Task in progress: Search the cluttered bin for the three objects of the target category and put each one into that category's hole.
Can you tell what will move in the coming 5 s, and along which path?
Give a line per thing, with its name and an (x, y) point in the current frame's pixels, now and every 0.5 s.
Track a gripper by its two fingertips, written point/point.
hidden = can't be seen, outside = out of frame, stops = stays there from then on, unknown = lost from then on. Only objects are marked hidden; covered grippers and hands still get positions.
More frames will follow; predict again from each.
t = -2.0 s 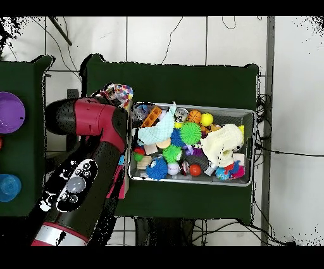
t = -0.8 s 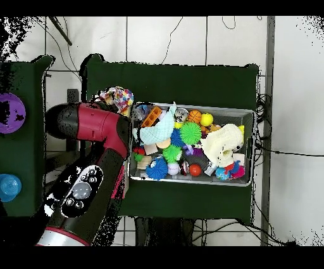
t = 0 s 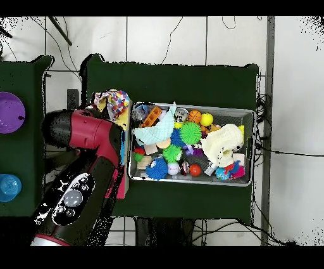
gripper: (109, 115)/(109, 115) (108, 114)/(108, 114) (110, 113)/(110, 113) (116, 110)/(116, 110) (116, 110)/(116, 110) (116, 111)/(116, 111) (113, 112)/(113, 112) (105, 119)/(105, 119) (102, 120)/(102, 120) (103, 119)/(103, 119) (111, 117)/(111, 117)

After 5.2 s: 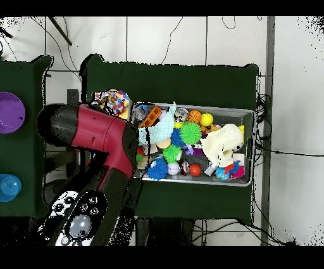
gripper: (113, 116)/(113, 116) (116, 110)/(116, 110) (114, 106)/(114, 106) (112, 102)/(112, 102) (117, 96)/(117, 96) (119, 96)/(119, 96) (119, 95)/(119, 95) (119, 95)/(119, 95) (118, 96)/(118, 96) stops

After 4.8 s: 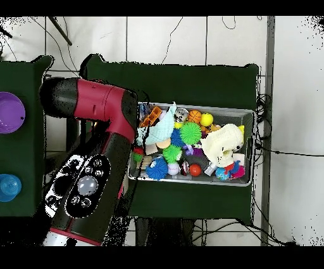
gripper: (116, 96)/(116, 96) (118, 96)/(118, 96) (120, 94)/(120, 94) (124, 94)/(124, 94) (126, 95)/(126, 95) (127, 97)/(127, 97) (127, 97)/(127, 97) (124, 97)/(124, 97) (119, 99)/(119, 99) (118, 100)/(118, 100) (121, 100)/(121, 100)

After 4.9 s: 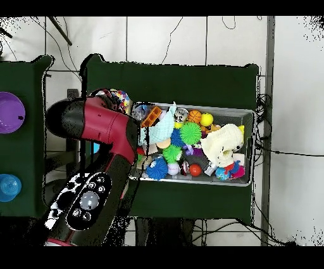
multicolored polka-dot cloth: (112, 104) (112, 104) (112, 104) (112, 104) (112, 104) (111, 104) (109, 103) (107, 104) (107, 107) (110, 111) (111, 111)
gripper: (120, 100)/(120, 100) (121, 99)/(121, 99) (120, 99)/(120, 99) (119, 100)/(119, 100) (115, 97)/(115, 97) (116, 97)/(116, 97) (113, 99)/(113, 99) (112, 100)/(112, 100) (115, 109)/(115, 109) (118, 112)/(118, 112) (120, 115)/(120, 115)

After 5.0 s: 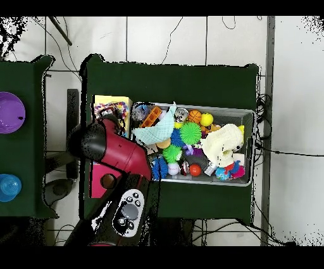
multicolored polka-dot cloth: (111, 111) (110, 108) (110, 108) (107, 108) (104, 108) (102, 109) (102, 109) (102, 108) stops
gripper: (120, 115)/(120, 115) (119, 108)/(119, 108) (118, 108)/(118, 108) (115, 109)/(115, 109) (113, 110)/(113, 110) (111, 111)/(111, 111) (111, 110)/(111, 110) (113, 110)/(113, 110) (114, 111)/(114, 111) (120, 112)/(120, 112) (120, 111)/(120, 111)

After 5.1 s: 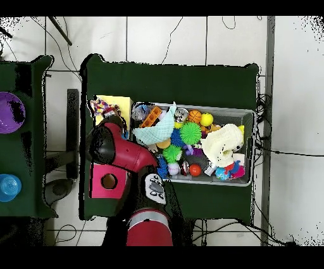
gripper: (120, 111)/(120, 111) (118, 109)/(118, 109) (118, 108)/(118, 108) (118, 107)/(118, 107) (118, 107)/(118, 107) (118, 108)/(118, 108) (117, 111)/(117, 112) (108, 114)/(109, 117) (112, 108)/(116, 118) (116, 108)/(116, 108) (117, 107)/(117, 107)

